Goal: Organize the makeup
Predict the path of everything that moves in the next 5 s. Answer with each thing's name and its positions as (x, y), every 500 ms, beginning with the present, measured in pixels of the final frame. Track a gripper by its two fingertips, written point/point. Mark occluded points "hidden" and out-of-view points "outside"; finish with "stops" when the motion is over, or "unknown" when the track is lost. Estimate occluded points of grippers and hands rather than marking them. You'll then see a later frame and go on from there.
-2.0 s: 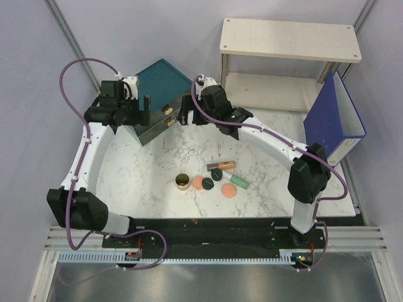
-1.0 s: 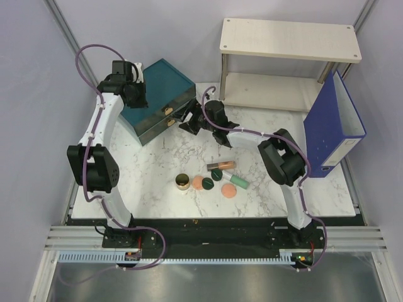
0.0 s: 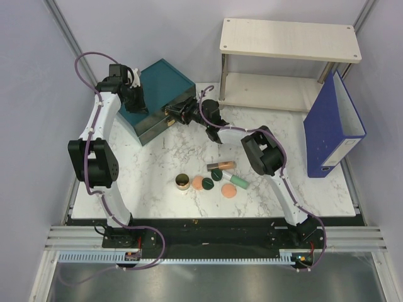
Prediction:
upper clear drawer with gold handle: (159, 105) (159, 105) (159, 105) (159, 105) (160, 106) (165, 110) (175, 118) (178, 121) stops
robot's right gripper: (167, 109)/(169, 113) (167, 109)/(169, 115) (169, 111)/(172, 118) (168, 110)/(172, 115) (169, 111)/(169, 111) (174, 115)/(174, 116) (186, 127)/(188, 129) (189, 130)/(194, 135) (209, 141)/(221, 142) (233, 174)/(245, 170) (232, 183)/(242, 179)

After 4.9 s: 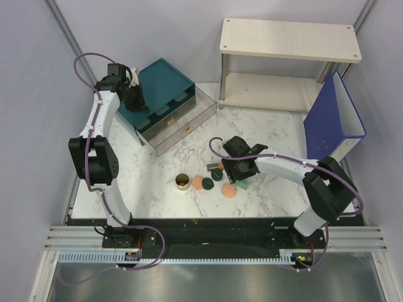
green tube with white cap: (236, 180) (221, 159) (207, 137) (182, 117) (173, 116) (160, 125) (151, 136) (148, 138) stops
robot's right gripper: (232, 182)/(243, 177) (233, 181)/(238, 179) (228, 159)/(233, 156) (176, 118)/(181, 117) (164, 118)/(169, 119) (164, 116)/(174, 118) (169, 114)/(185, 112) (209, 161)/(223, 148) (213, 171)/(225, 159) (210, 165)/(223, 154) (215, 155)/(217, 154)

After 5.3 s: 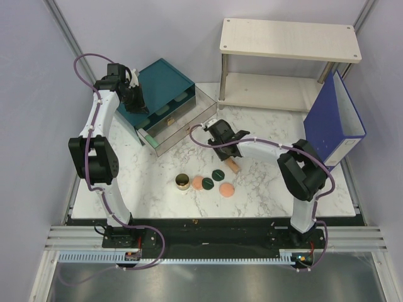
upper clear drawer with gold handle: (178, 121) (178, 121) (178, 121) (178, 121) (178, 121) (178, 121) (178, 121) (172, 117) (162, 108) (159, 105) (159, 105)
green tube with white cap: (148, 138) (148, 138) (148, 138) (148, 138) (148, 138) (148, 138) (148, 138) (143, 134) (136, 126) hidden hidden
peach foundation tube with silver cap: (230, 162) (210, 129) (185, 110) (181, 113) (181, 117) (182, 118) (183, 118) (177, 114) (168, 109) (164, 107) (164, 107)
robot's right gripper: (222, 155)/(225, 152) (207, 110)/(212, 109) (177, 99)/(181, 100) (177, 97)/(182, 100) (180, 99)/(189, 103) (195, 101)/(203, 103) (198, 137)/(211, 136) (184, 126)/(197, 124) (171, 114)/(185, 116) (174, 121)/(187, 126) (180, 123)/(186, 132)

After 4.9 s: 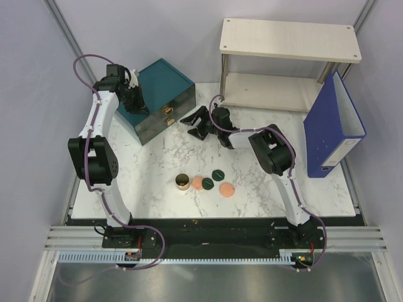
lower clear drawer with gold handle: (161, 115) (161, 115) (161, 115) (161, 115) (160, 115) (161, 116) (160, 116) (160, 115) (163, 117) (172, 125) (174, 127)
robot's right gripper: (181, 122)/(188, 132) (177, 125)/(180, 132) (172, 120)/(174, 128) (169, 122)/(171, 126) (170, 123)/(170, 123) (171, 122)/(174, 129) (170, 120)/(173, 128) (169, 121)/(170, 124) (174, 123)/(176, 126) (186, 131)/(187, 132) (196, 130)/(204, 133)

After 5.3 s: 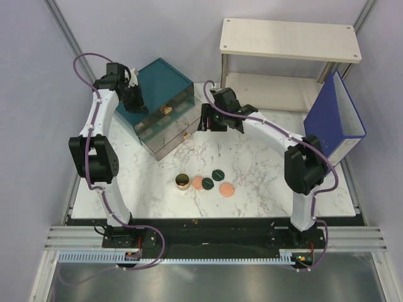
small jar with gold lid: (183, 182) (183, 182) (183, 182) (183, 181) (184, 169) (185, 129) (186, 118) stops
robot's right gripper: (198, 130)/(210, 130) (179, 179)/(190, 167) (178, 190)/(188, 175) (180, 189)/(187, 178) (180, 182)/(188, 173) (180, 129)/(191, 124) (182, 121)/(193, 119) (177, 118)/(191, 117) (181, 117)/(196, 115) (212, 155)/(225, 150) (213, 176)/(225, 172)

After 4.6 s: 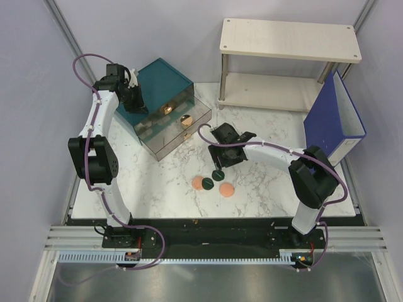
dark green round puff: (218, 175) (217, 175) (211, 166) (176, 131) (166, 147) stops
peach round puff: (227, 189) (227, 189) (227, 189) (227, 189) (227, 189) (227, 189) (227, 189) (226, 189) (225, 187) (192, 143) (178, 138)
robot's right gripper: (217, 169)/(229, 164) (214, 175)/(221, 172) (211, 167)/(211, 167) (174, 128)/(174, 128) (162, 134)/(175, 132) (185, 143)/(199, 137) (226, 182)/(240, 175) (224, 193)/(238, 186) (227, 190)/(227, 190) (193, 142)/(193, 142) (177, 125)/(185, 123)

